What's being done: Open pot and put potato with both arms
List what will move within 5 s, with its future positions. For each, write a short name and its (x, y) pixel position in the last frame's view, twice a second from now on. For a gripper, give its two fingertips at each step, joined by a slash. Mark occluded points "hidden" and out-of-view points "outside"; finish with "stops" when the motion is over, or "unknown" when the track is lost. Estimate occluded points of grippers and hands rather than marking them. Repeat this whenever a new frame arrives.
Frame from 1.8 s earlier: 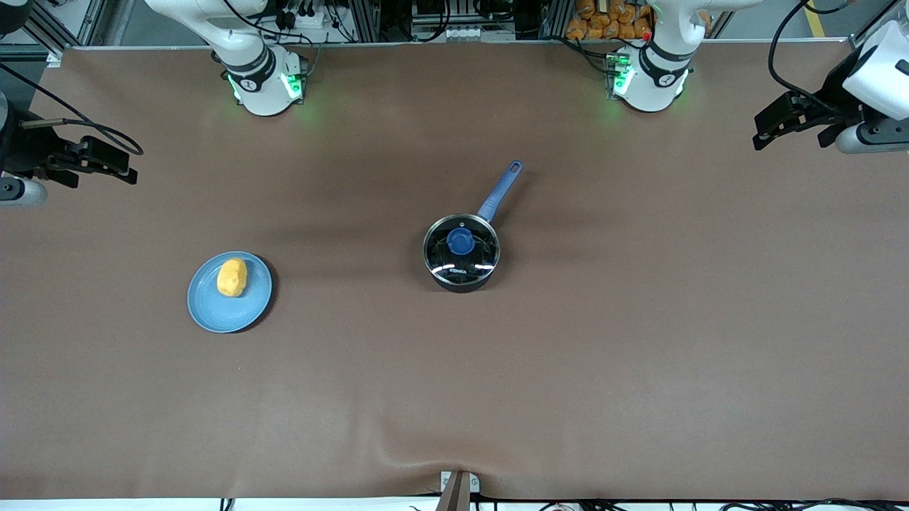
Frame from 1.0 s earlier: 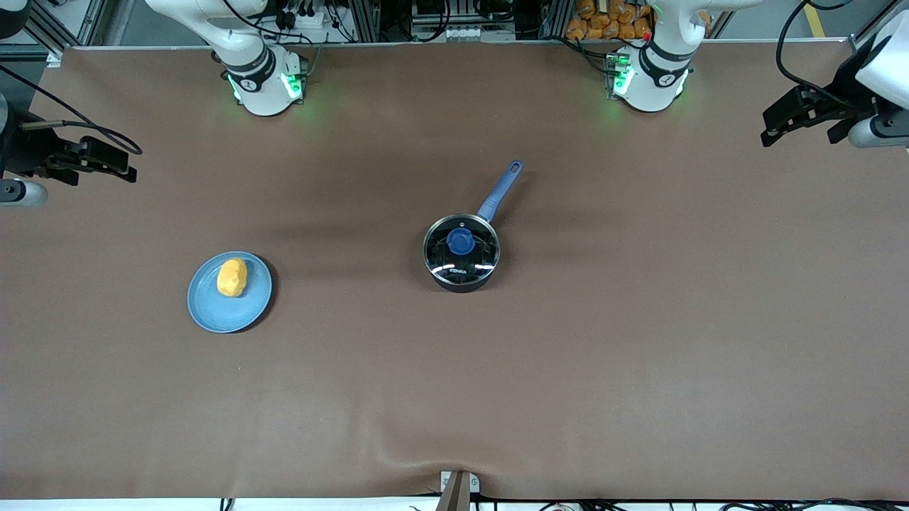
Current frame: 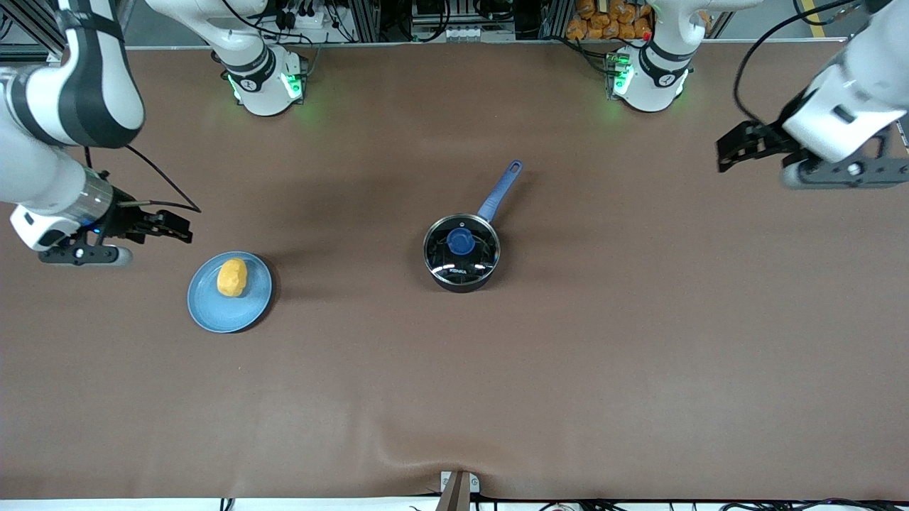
yellow potato: (232, 277) (232, 277) (232, 277) (232, 277) (229, 277) (225, 278) (206, 274) (168, 252) (125, 197) (121, 193) (119, 192)
robot's left gripper: (717, 170)/(776, 169) (615, 192)/(670, 194) (527, 211)/(577, 207) (478, 232)/(523, 223) (450, 243)/(490, 229) (445, 250)/(483, 235) (444, 251)/(481, 236) stops
robot's right gripper: (145, 240)/(189, 239) (177, 257)/(216, 257) (194, 271)/(230, 272) (207, 274)/(242, 275) (216, 275)/(242, 275) (219, 275)/(239, 276) (200, 272)/(221, 273) (161, 255)/(185, 254) (116, 195)/(145, 192) stops

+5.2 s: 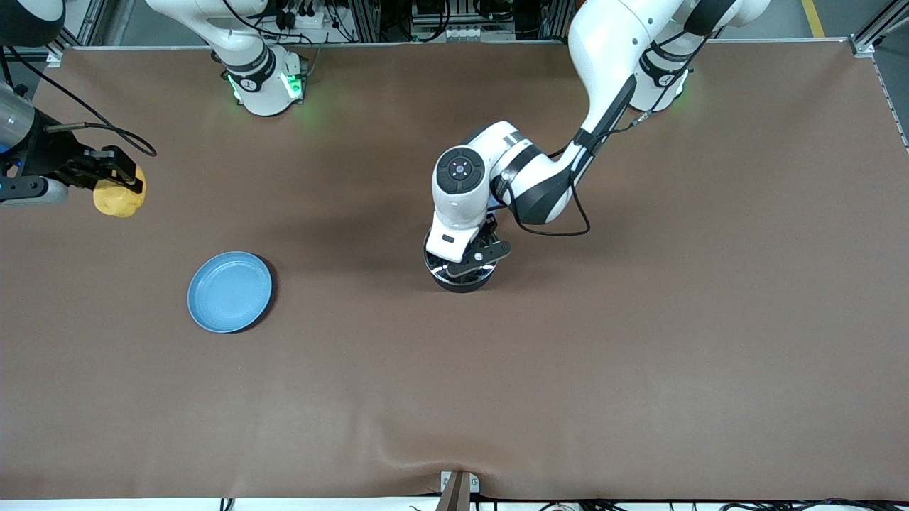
yellow potato: (119, 192) (120, 192) (133, 193) (249, 201) (363, 221) (432, 245) (457, 248) (459, 254) (459, 261) stops
glass lid with blue knob: (460, 248) (462, 250) (525, 256) (620, 272) (686, 278) (703, 287) (684, 281) (676, 283) (669, 285) stops
robot's left gripper: (449, 252)/(474, 242) (448, 252)/(472, 242) (508, 253)/(537, 243) (611, 274)/(643, 268) (682, 281)/(714, 276) (702, 290)/(731, 286) (681, 284)/(707, 280) (672, 285)/(697, 281) (664, 285)/(688, 282) stops
robot's right gripper: (111, 191)/(140, 188) (110, 190)/(139, 188) (118, 191)/(147, 188) (238, 197)/(265, 199) (357, 217)/(382, 221) (424, 243)/(447, 243) (445, 246)/(467, 246) (452, 253)/(473, 253) (450, 255)/(471, 256) (445, 256)/(475, 257) (425, 248)/(456, 251)

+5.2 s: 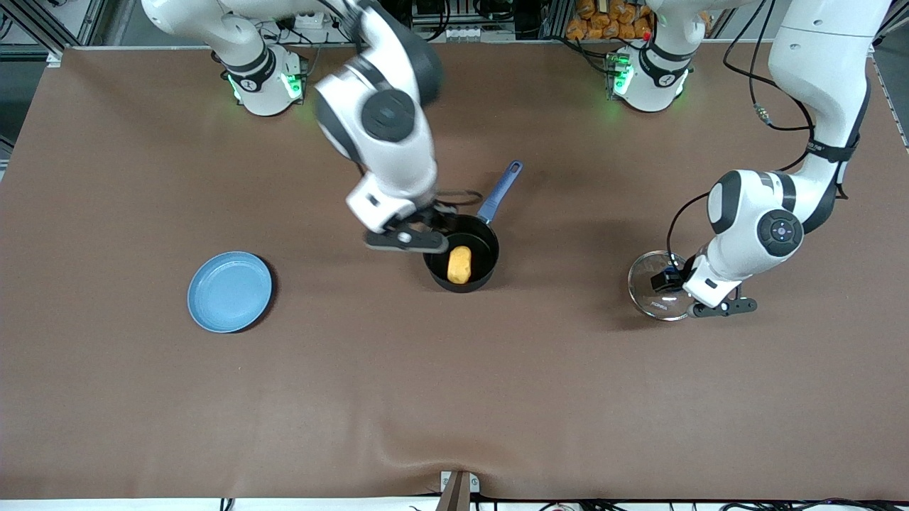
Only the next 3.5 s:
robot's left gripper: (659, 289)/(694, 285) (707, 290)/(751, 284) (750, 232)/(803, 223) (748, 193)/(805, 186) (750, 184)/(809, 176) (755, 174)/(815, 167) stops
robot's right gripper: (403, 231)/(437, 232) (276, 166)/(319, 167) (124, 172)/(181, 166) (92, 177)/(149, 172) (95, 177)/(152, 172) (75, 181)/(130, 180) (72, 174)/(127, 171) (74, 175)/(130, 171)

